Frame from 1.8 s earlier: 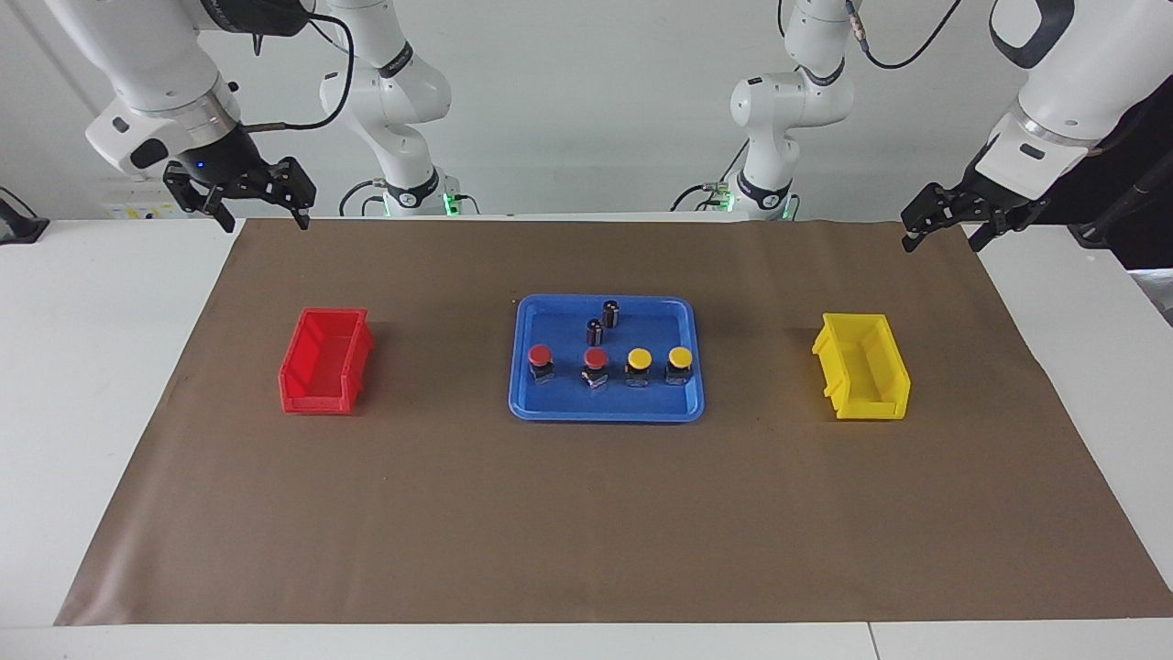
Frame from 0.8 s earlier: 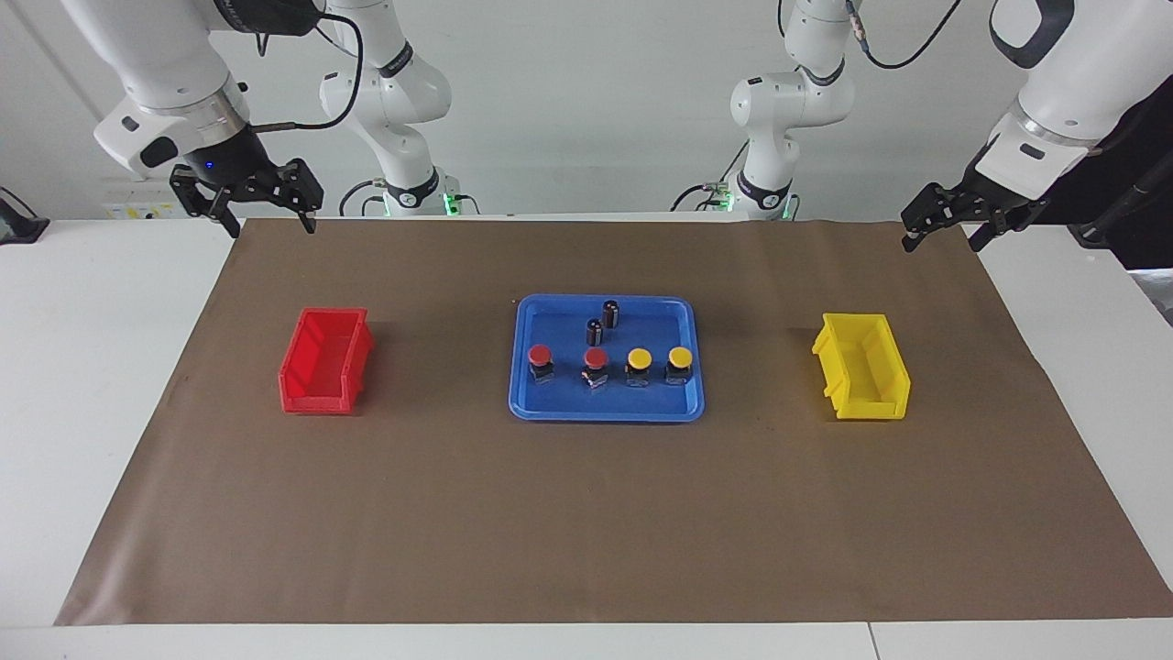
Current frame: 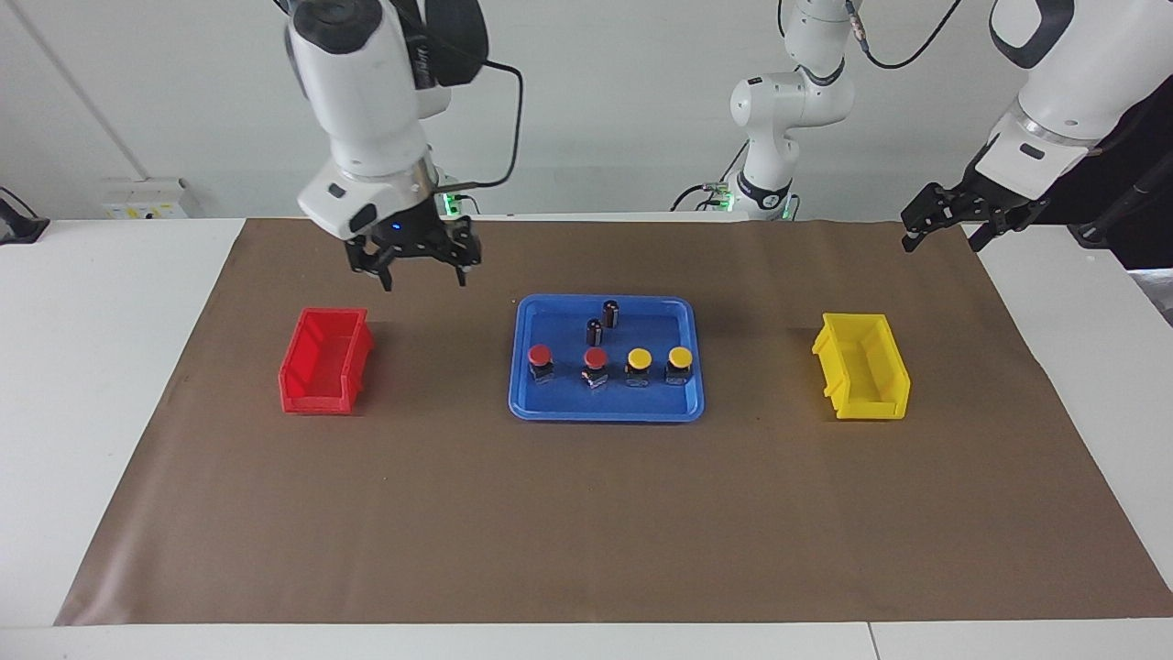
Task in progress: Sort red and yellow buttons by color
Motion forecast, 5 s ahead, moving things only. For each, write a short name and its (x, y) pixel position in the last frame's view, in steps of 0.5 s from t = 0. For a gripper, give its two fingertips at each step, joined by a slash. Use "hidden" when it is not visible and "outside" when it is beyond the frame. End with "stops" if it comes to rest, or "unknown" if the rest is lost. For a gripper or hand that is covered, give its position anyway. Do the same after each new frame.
red button: (541, 361) (541, 361) (541, 361) (541, 361) (541, 361) (541, 361) (516, 356) (362, 333) (320, 330) (326, 336) (331, 338)
robot's left gripper: (911, 247)/(974, 246) (911, 247)/(974, 246) (911, 247)/(974, 246) (911, 247)/(974, 246) (911, 247)/(974, 246) (899, 247)/(962, 247) (744, 308)/(800, 304) (680, 343)/(725, 337) (665, 355)/(707, 348) (661, 358)/(701, 351) (669, 362)/(689, 359)
robot's right gripper: (401, 292)/(469, 288) (524, 354)/(581, 351) (517, 357)/(566, 355) (517, 360)/(558, 358) (519, 361)/(554, 359) (522, 362)/(553, 360) (521, 356)/(544, 354) (329, 326)/(355, 320) (299, 332)/(323, 326) (311, 334)/(334, 329) (319, 338)/(342, 333)

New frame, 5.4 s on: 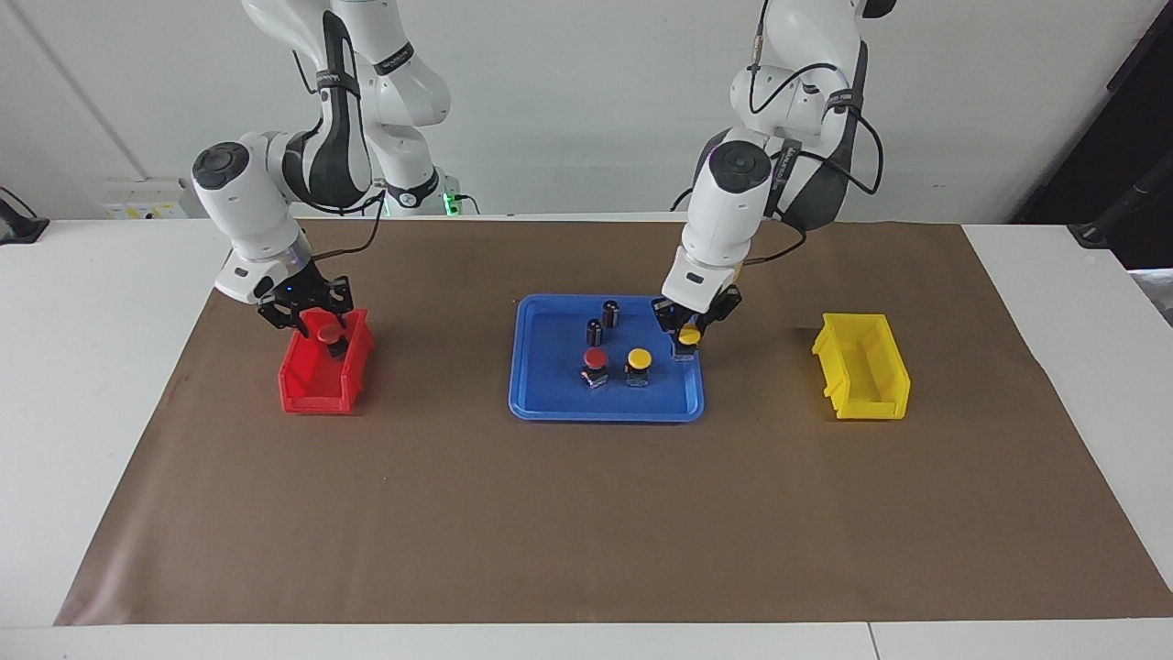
red button: (596, 367) (596, 367) (596, 367) (596, 367) (596, 367) (596, 367) (594, 368) (558, 353) (343, 333) (305, 351) (315, 362)
yellow button: (687, 341) (773, 339) (881, 339) (872, 342) (865, 345) stops
robot's left gripper: (673, 342)/(694, 337) (789, 338)/(812, 334) (882, 332)/(904, 327) (868, 333)/(888, 328) (853, 343)/(872, 339) (853, 342)/(884, 336) (888, 277)/(943, 269) (894, 245)/(954, 241) (666, 315)/(716, 307) (621, 357)/(667, 346) (623, 366)/(652, 358)
robot's right gripper: (308, 335)/(343, 326) (326, 327)/(378, 316) (550, 331)/(605, 327) (564, 356)/(610, 353) (570, 360)/(613, 358) (570, 364)/(612, 362) (577, 366)/(605, 364) (538, 348)/(562, 347) (309, 329)/(337, 323) (285, 355)/(310, 348) (305, 368)/(329, 362)

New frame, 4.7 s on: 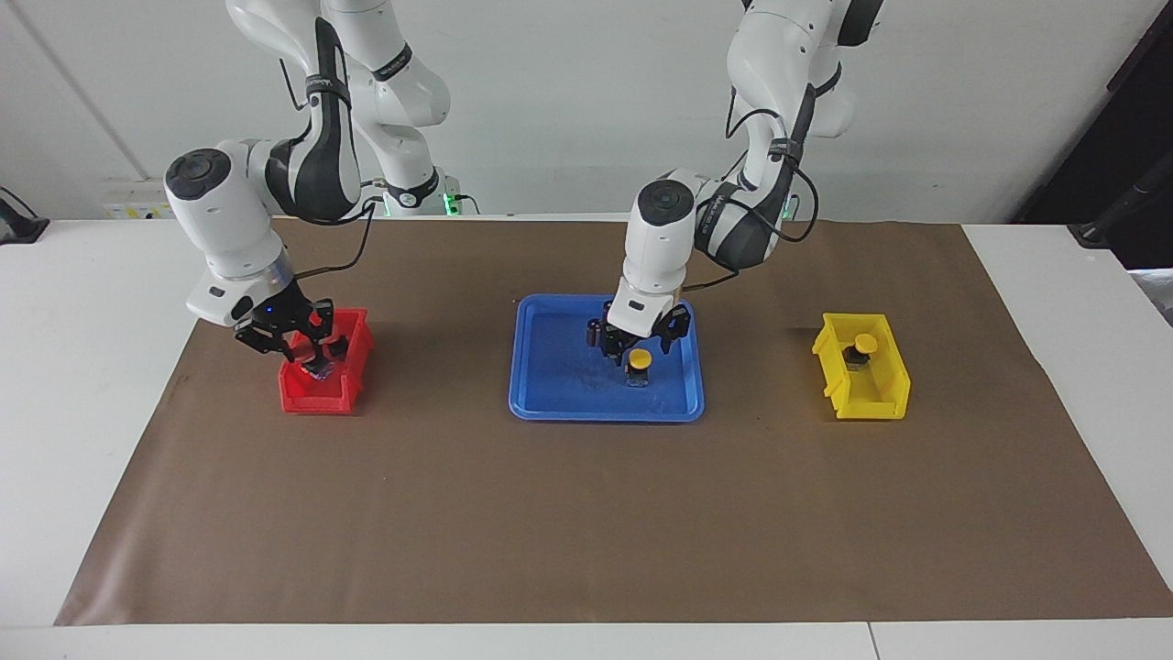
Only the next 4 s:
yellow button: (638, 367) (638, 367) (716, 351) (819, 354) (887, 361) (876, 371) (871, 378) stops
robot's left gripper: (618, 364)/(662, 352) (628, 365)/(648, 360) (703, 347)/(726, 341) (858, 350)/(882, 346) (884, 354)/(906, 348) (867, 366)/(887, 359) (862, 377)/(881, 371) (858, 380)/(884, 372) (877, 361)/(911, 355)
robot's right gripper: (295, 361)/(320, 355) (308, 370)/(332, 364) (309, 372)/(334, 364) (293, 364)/(330, 352) (270, 337)/(316, 323) (234, 234)/(302, 228) (224, 229)/(293, 225) (212, 231)/(282, 229) (213, 230)/(282, 229)

